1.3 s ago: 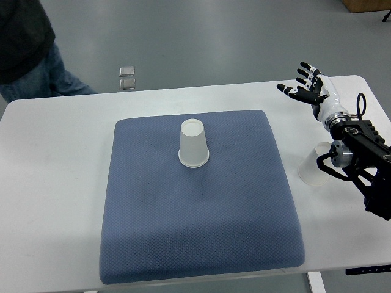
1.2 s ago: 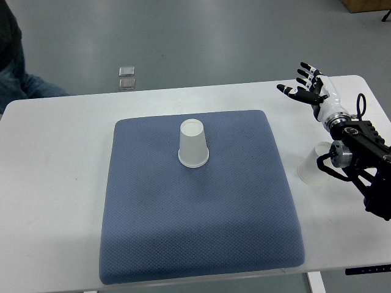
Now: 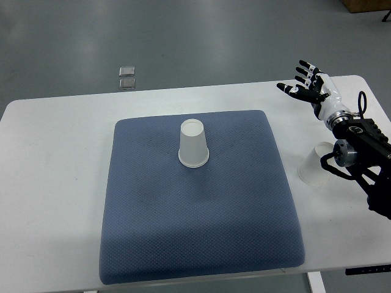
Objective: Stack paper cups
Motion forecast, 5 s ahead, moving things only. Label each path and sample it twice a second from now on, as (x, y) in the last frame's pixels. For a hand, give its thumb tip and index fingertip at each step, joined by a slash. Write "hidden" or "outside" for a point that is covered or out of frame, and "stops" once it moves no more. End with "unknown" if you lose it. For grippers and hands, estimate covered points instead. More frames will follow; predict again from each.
white paper cup: (317, 164) (317, 164) (317, 164) (317, 164) (317, 164) (317, 164) (316, 164) (316, 160) (316, 142) (300, 104) (266, 90)
five-fingered robot hand: (277, 85)/(300, 61) (299, 94)/(311, 60) (314, 128)/(304, 87) (324, 160)/(299, 121) (329, 164)/(304, 129) (332, 167)/(307, 135) (328, 166)/(305, 138) (323, 165)/(303, 143) (322, 146)/(305, 127) (306, 107)/(289, 90) (272, 93)/(253, 76)

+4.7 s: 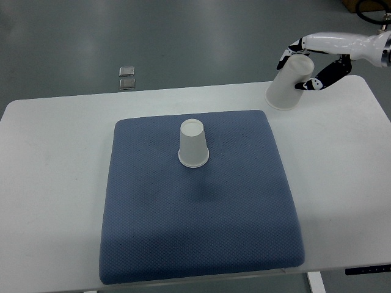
white paper cup: (289, 83) (250, 95) (212, 107) (189, 114) (191, 114) (193, 115) (196, 125) (194, 141) stops
five-fingered robot hand: (295, 86)/(277, 68) (257, 97)/(237, 81) (218, 109)/(196, 94) (195, 115)/(173, 101) (195, 116)/(174, 102) (195, 117)/(176, 103) (201, 124)/(178, 106) (219, 119)/(187, 81) (252, 87)/(251, 46) (270, 83)/(289, 53) (271, 92)/(294, 67)

